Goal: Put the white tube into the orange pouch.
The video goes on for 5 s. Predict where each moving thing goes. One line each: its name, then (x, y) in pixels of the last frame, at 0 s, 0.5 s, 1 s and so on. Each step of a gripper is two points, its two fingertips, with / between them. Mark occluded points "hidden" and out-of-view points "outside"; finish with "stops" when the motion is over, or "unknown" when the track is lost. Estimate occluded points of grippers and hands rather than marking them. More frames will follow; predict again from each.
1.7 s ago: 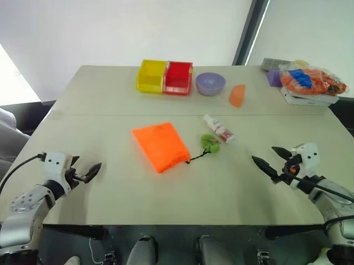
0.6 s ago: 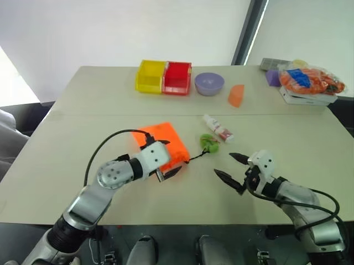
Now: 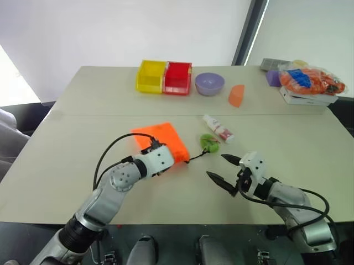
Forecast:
white tube: (220, 129) (220, 129) (220, 129) (219, 134) (219, 140) (202, 163) (186, 162) hidden hidden hidden (161, 155)
green plush drawstring charm: (210, 144) (209, 144) (208, 145) (208, 145) (208, 145) (208, 145) (208, 145) (207, 144) (206, 145) (204, 146) (203, 147)
left gripper: (170, 162)/(165, 147) (167, 155)/(163, 146) (163, 148)/(162, 146) (164, 148)/(163, 146) (166, 149)/(165, 147) (170, 152)/(169, 150) (172, 156)/(171, 154) (175, 160)/(174, 158) (171, 161)/(170, 159) (164, 161)/(163, 159) (157, 161)/(155, 159)
right gripper: (206, 171)/(221, 155) (210, 152)/(225, 142) (215, 132)/(230, 130) (219, 141)/(230, 137) (224, 152)/(231, 146) (209, 176)/(217, 168) (191, 172)/(200, 165) (180, 162)/(187, 155) (181, 158)/(189, 150) (188, 157)/(199, 145) (195, 156)/(210, 140)

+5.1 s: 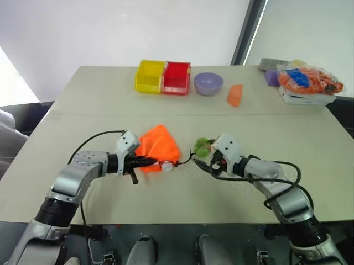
orange drawstring pouch: (157, 149) (158, 149) (158, 150) (159, 151) (159, 152) (160, 152) (165, 149) (165, 149) stops
green plush drawstring charm: (203, 147) (203, 147) (203, 147) (204, 146) (205, 146) (215, 133) (232, 120) (233, 122) (229, 122) (226, 122) (224, 122)
left gripper: (158, 161)/(157, 159) (161, 163)/(160, 160) (162, 163)/(161, 160) (159, 157)/(156, 153) (155, 151)/(151, 146) (156, 145)/(151, 138) (166, 146)/(162, 139) (192, 149)/(186, 136) (204, 156)/(198, 140) (203, 156)/(199, 144) (203, 155)/(200, 148)
right gripper: (194, 160)/(207, 141) (177, 161)/(184, 153) (171, 161)/(174, 159) (185, 159)/(188, 156) (199, 157)/(202, 153) (215, 142)/(218, 139) (228, 129)/(231, 125) (228, 131)/(232, 127) (225, 132)/(228, 128) (222, 132)/(226, 128) (220, 132)/(224, 128)

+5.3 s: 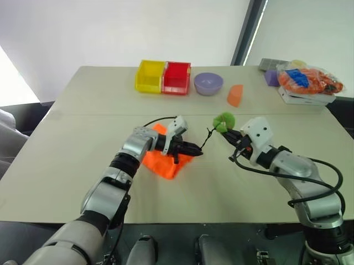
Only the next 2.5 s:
orange drawstring pouch: (167, 151) (166, 151) (162, 151) (159, 152) (155, 152) (155, 151)
green plush drawstring charm: (224, 122) (224, 122) (226, 124) (229, 129) (232, 133) (217, 147)
left gripper: (203, 153)/(201, 150) (201, 153)/(200, 149) (193, 157)/(192, 153) (186, 162)/(185, 158) (178, 167)/(179, 163) (169, 159)/(165, 145)
right gripper: (220, 132)/(223, 128) (220, 131)/(223, 128) (225, 133)/(228, 129) (230, 136)/(233, 132) (235, 140)/(238, 136) (221, 151)/(231, 141)

